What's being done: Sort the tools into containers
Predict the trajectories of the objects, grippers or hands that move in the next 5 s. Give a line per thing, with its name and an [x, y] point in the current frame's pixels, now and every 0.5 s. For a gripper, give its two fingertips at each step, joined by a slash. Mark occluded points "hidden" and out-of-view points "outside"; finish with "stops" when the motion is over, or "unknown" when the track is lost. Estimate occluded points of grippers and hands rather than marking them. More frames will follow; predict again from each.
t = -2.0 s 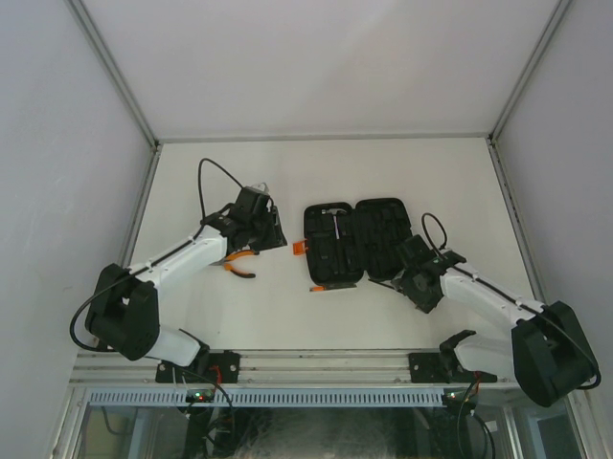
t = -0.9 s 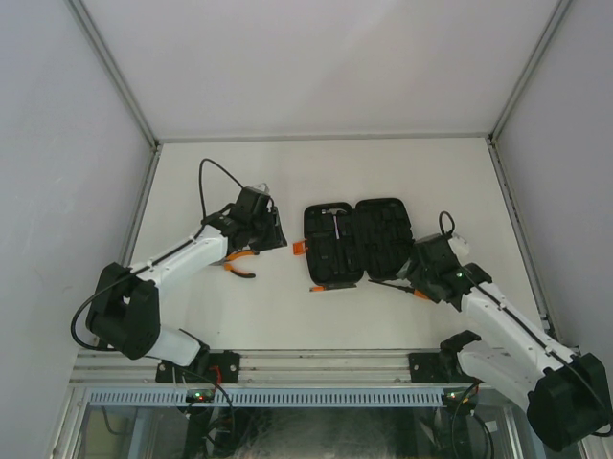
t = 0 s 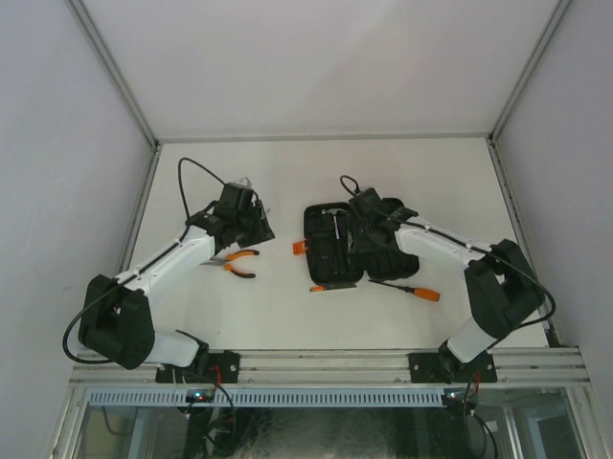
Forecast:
robot's left gripper: [261, 239]/[272, 235] [260, 240]/[272, 236] [260, 241]/[271, 237] [253, 233]/[266, 230] [247, 227]/[259, 222] [231, 211]/[245, 206] [225, 210]/[240, 206] [223, 213]/[238, 209] stops
robot's right gripper: [352, 247]/[365, 246] [359, 246]/[366, 246] [362, 238]/[368, 237] [332, 226]/[349, 215] [324, 244]/[341, 228] [318, 242]/[331, 223] [310, 270]/[316, 248] [306, 284]/[307, 262] [311, 291]/[309, 271] [317, 292]/[315, 274] [318, 294]/[316, 276]

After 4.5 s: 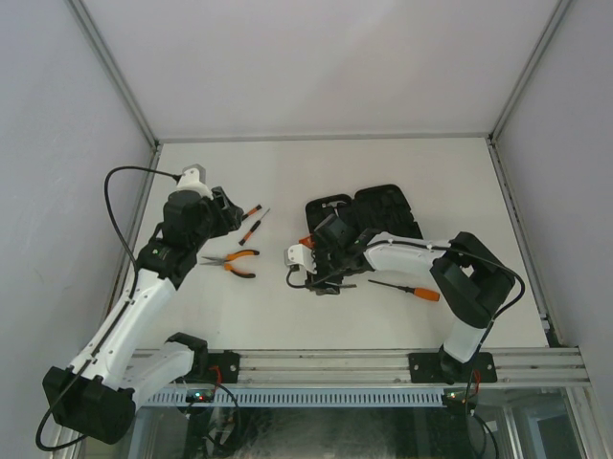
slim orange and grey utility knife: [333, 288] [333, 288] [333, 288] [333, 288] [333, 288] [334, 291] [331, 290] [350, 262] [360, 236] stops
robot's right gripper: [317, 293]/[315, 274] [318, 294]/[316, 276] [317, 293]/[315, 276] [321, 293]/[318, 278] [317, 292]/[315, 284] [317, 297]/[316, 293] [315, 292]/[315, 291] [332, 246]/[332, 246] [354, 214]/[355, 214] stops

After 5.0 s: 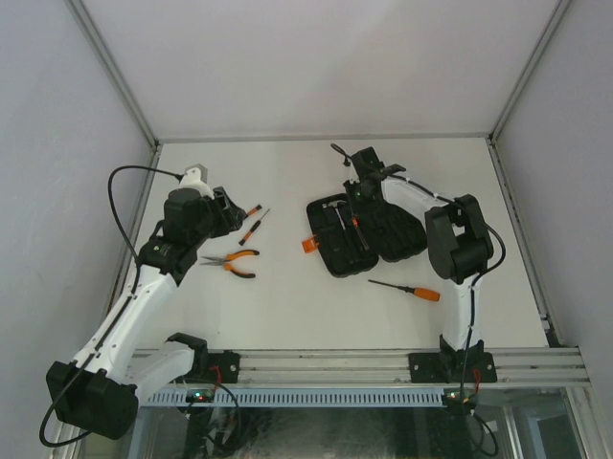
robot's right gripper: [353, 218]/[356, 217] [351, 217]/[358, 215] [356, 221]/[359, 220] [358, 223]/[360, 223] [359, 228]/[361, 228] stops

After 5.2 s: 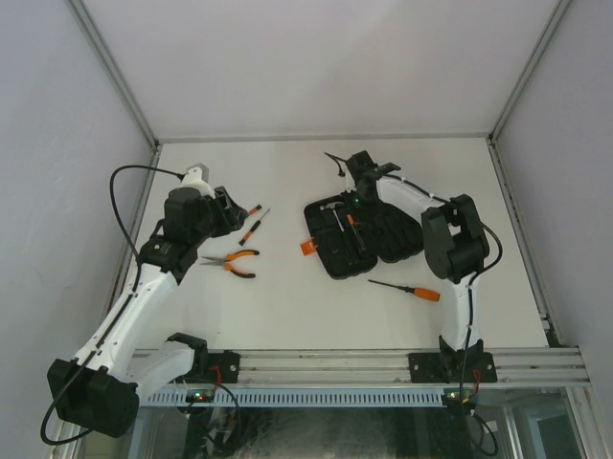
robot's left gripper: [230, 215]/[245, 211] [230, 215]/[244, 211] [230, 214]/[244, 210] [231, 215]/[245, 211] [231, 215]/[245, 211] [228, 218]/[243, 214] [216, 229]/[232, 224] [208, 232]/[224, 226] [202, 239]/[219, 229] [213, 258]/[226, 245] [222, 274]/[235, 262]
robot's right gripper: [356, 229]/[357, 229] [355, 213]/[359, 211] [366, 219]/[376, 218] [360, 231]/[368, 230] [356, 235]/[364, 234] [371, 209]/[383, 207] [394, 194]/[408, 195] [428, 192]/[447, 199] [425, 181]/[456, 189] [384, 193]/[415, 195] [374, 204]/[404, 205]

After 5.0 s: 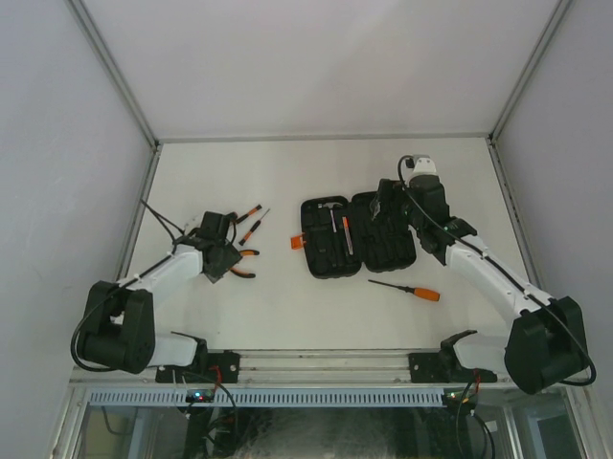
orange-handled needle-nose pliers: [233, 263] [233, 263] [231, 262] [230, 261] [239, 260] [260, 257] [276, 254] [283, 251] [287, 250] [292, 247] [312, 231]
robot's left gripper: [222, 274]/[235, 262] [225, 273]/[233, 266] [227, 271]/[230, 269] [223, 266]/[225, 264] [233, 263]/[235, 262] [255, 263]/[258, 262] [272, 259]/[275, 259] [279, 258]/[282, 258] [282, 255]/[285, 255] [285, 248]/[294, 249] [280, 238]/[292, 237]
robot's right gripper: [374, 204]/[404, 205] [374, 207]/[402, 208] [375, 207]/[402, 208] [377, 208]/[402, 209] [377, 208]/[395, 211] [343, 228]/[358, 226] [311, 246]/[324, 240] [302, 258]/[314, 253] [301, 260]/[305, 258] [306, 257]/[310, 255] [327, 242]/[331, 242]

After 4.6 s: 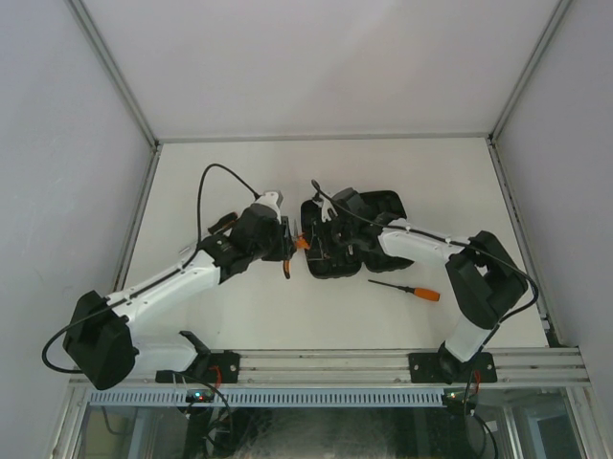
orange-handled needle-nose pliers: [294, 246] [317, 227] [308, 223] [306, 223] [310, 224] [322, 224] [328, 226] [328, 225] [328, 228] [323, 228] [320, 229]
robot's left gripper: [285, 247]/[295, 247] [278, 236]/[290, 235] [282, 244]/[293, 243] [293, 240]/[303, 240] [293, 240]/[304, 240] [292, 240]/[303, 240] [283, 238]/[294, 237] [277, 235]/[288, 234] stops
robot's right gripper: [310, 255]/[313, 254] [329, 240]/[333, 239] [320, 234]/[324, 233] [313, 238]/[316, 237] [316, 237]/[320, 236] [327, 237]/[331, 238] [332, 243]/[336, 244] [330, 239]/[334, 240] [331, 243]/[334, 244] [327, 240]/[330, 242] [322, 241]/[326, 242]

